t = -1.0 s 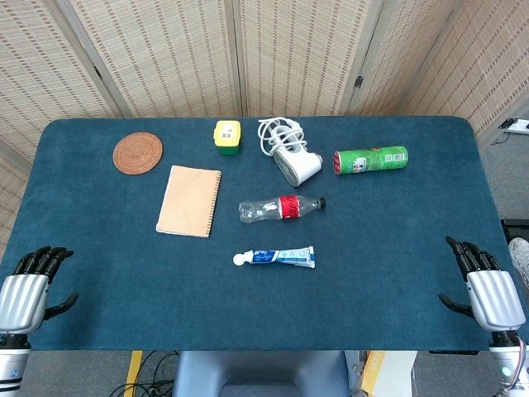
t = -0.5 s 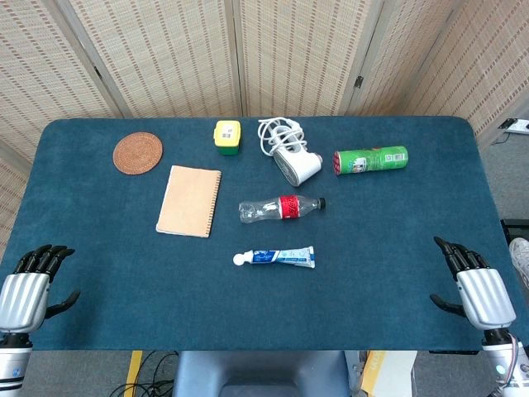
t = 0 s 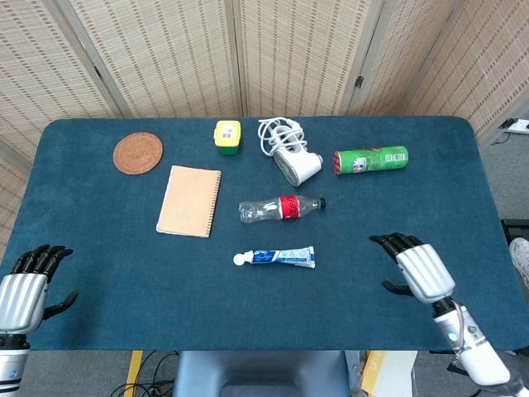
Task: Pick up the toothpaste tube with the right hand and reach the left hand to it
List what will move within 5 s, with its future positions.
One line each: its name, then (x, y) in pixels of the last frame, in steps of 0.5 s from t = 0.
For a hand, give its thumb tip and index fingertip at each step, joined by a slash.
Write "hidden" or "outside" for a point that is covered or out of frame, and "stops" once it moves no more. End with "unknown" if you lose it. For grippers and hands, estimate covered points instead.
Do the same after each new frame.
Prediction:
blue and white toothpaste tube: (276, 257) (276, 257) (276, 257) (276, 257) (273, 255) (269, 255) (257, 261) (228, 261) (223, 245) (219, 236) (204, 238)
left robot hand: (78, 292)/(73, 251) (77, 293)/(72, 251) (75, 293)/(71, 251) (72, 294)/(68, 252) (79, 286)/(73, 241) (102, 264)/(90, 213) (134, 237)/(138, 194) (159, 219)/(170, 177) (172, 207)/(181, 168) (172, 203)/(177, 165) (172, 199)/(180, 164)
right robot hand: (383, 283)/(369, 238) (320, 271)/(302, 234) (290, 268)/(273, 239) (278, 266)/(265, 244) (274, 261)/(265, 245) (269, 260)/(265, 245) (260, 268)/(256, 251) (234, 270)/(230, 251) (226, 255)/(226, 236) (223, 246)/(224, 226) (206, 247)/(207, 228)

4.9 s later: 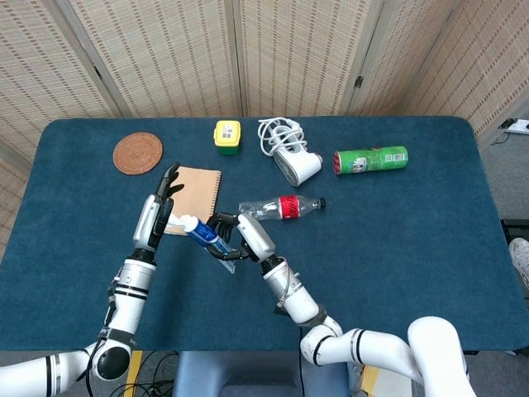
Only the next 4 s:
blue and white toothpaste tube: (205, 237) (200, 242) (204, 250) (205, 250) (206, 251) (204, 252) (234, 254) (262, 260) (269, 264)
left robot hand: (171, 199)/(179, 165) (176, 200)/(184, 163) (186, 212)/(193, 168) (200, 221)/(208, 177) (208, 226)/(216, 184) (208, 227)/(217, 186) (187, 218)/(194, 178) (171, 215)/(176, 176) (160, 223)/(150, 173)
right robot hand: (207, 246)/(209, 227) (200, 250)/(201, 232) (202, 256)/(201, 238) (202, 256)/(201, 238) (202, 257)/(201, 238) (202, 259)/(200, 240) (233, 259)/(228, 242) (264, 264)/(252, 246) (296, 251)/(281, 218)

